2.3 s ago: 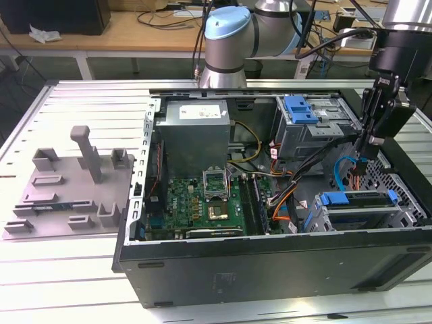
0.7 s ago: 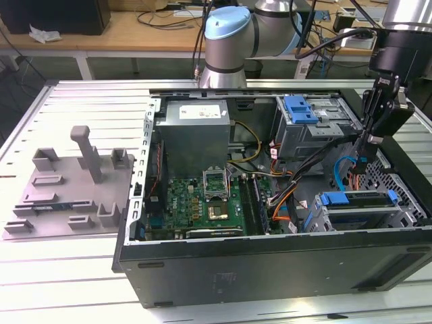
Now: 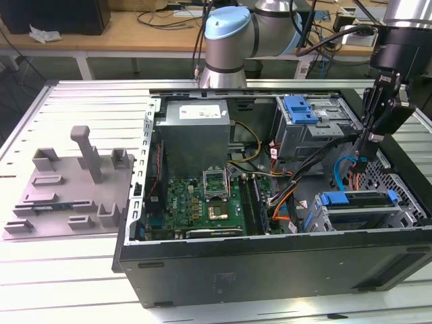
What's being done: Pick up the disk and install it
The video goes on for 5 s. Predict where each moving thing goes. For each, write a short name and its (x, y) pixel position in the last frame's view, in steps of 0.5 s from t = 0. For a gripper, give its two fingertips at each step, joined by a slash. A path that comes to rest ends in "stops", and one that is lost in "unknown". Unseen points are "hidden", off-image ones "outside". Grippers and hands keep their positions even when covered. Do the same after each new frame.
black SATA power connector: (360, 165) (361, 165) (361, 166) (362, 167) (363, 168) (365, 169) (367, 171) (368, 172) (369, 174) (370, 176) (371, 178)
gripper: (367, 152)/(368, 154) (367, 152)/(368, 154) (368, 153)/(369, 155) (369, 156)/(370, 158) (370, 160)/(371, 162) (371, 164)/(372, 166) (373, 167)/(374, 169) (375, 169)/(377, 172) (373, 171)/(374, 174) (374, 175)/(376, 178) (375, 177)/(377, 181)

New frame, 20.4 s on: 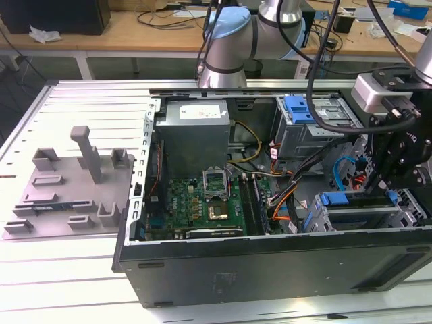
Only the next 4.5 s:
gripper: (373, 189)/(375, 193) (372, 190)/(375, 194) (372, 190)/(374, 194) (372, 190)/(374, 194) (372, 183)/(379, 195) (375, 176)/(384, 191) (380, 170)/(389, 184) (382, 167)/(391, 182) stops

